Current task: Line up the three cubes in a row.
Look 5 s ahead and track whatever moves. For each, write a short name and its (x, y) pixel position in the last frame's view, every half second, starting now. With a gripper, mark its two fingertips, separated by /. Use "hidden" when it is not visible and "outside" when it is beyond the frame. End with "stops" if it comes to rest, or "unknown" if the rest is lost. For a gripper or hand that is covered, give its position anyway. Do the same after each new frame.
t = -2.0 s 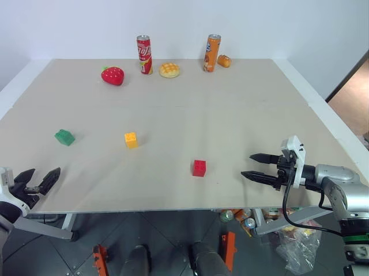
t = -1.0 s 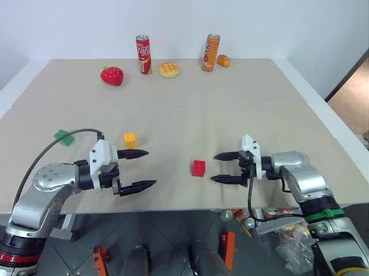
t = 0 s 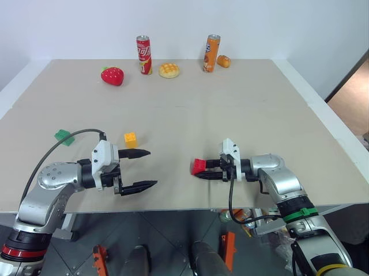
red cube: (198, 167) (199, 155) (195, 154) stops
green cube: (65, 137) (65, 137) (65, 137) (65, 137) (65, 137) (65, 137) (65, 137) (65, 137) (71, 134) (78, 133) (96, 111)
left gripper: (151, 153)/(157, 182) (125, 156)/(132, 181) (125, 159)/(133, 184) (125, 160)/(134, 184) (122, 158)/(133, 181) (97, 154)/(115, 165) (61, 150)/(85, 148) (50, 150)/(74, 147) (61, 137)/(85, 137) (72, 134)/(88, 133) (92, 112)/(109, 112)
right gripper: (197, 165)/(194, 175) (198, 154)/(195, 163) (194, 151)/(192, 162) (192, 151)/(190, 162) (196, 149)/(195, 164) (202, 133)/(200, 153) (201, 117)/(195, 138) (189, 125)/(183, 147) (191, 122)/(184, 145) (194, 123)/(187, 145) (195, 123)/(188, 145)

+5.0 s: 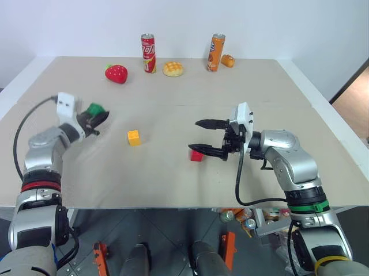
green cube: (96, 111) (148, 133) (162, 146) (167, 151) (164, 150) stops
left gripper: (92, 112)/(109, 112) (157, 131)/(160, 142) (170, 145)/(171, 156) (173, 150)/(174, 160) (167, 148)/(171, 158) (166, 149)/(170, 159) (166, 149)/(170, 159) (169, 139)/(172, 157) (158, 129)/(163, 149) (106, 121)/(125, 131) (121, 136)/(140, 144)
right gripper: (195, 123)/(188, 145) (231, 129)/(224, 148) (233, 132)/(224, 150) (232, 132)/(222, 150) (231, 132)/(220, 149) (231, 131)/(220, 149) (231, 131)/(220, 148) (229, 129)/(219, 147) (225, 128)/(215, 147) (213, 129)/(203, 147) (209, 124)/(200, 144)

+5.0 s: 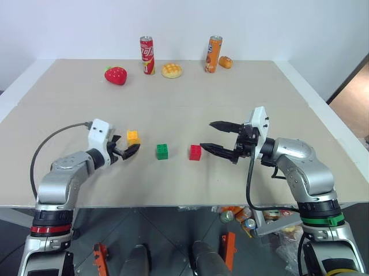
yellow cube: (131, 140) (131, 140) (124, 130) (117, 120) (116, 124) (128, 142) (135, 150) (131, 152) stops
left gripper: (121, 136)/(140, 144) (122, 144)/(143, 147) (116, 134)/(134, 135) (110, 124)/(126, 123) (114, 125)/(125, 129) (130, 141)/(135, 150) (137, 148)/(140, 158) (133, 150)/(135, 160) (132, 150)/(135, 160) (131, 142)/(135, 160) (119, 148)/(122, 168)
right gripper: (209, 124)/(200, 144) (208, 125)/(199, 145) (209, 126)/(200, 147) (209, 127)/(201, 148) (210, 127)/(201, 148) (212, 129)/(203, 150) (216, 132)/(207, 154) (219, 134)/(211, 155) (218, 137)/(212, 160) (218, 136)/(211, 159) (216, 130)/(210, 153)

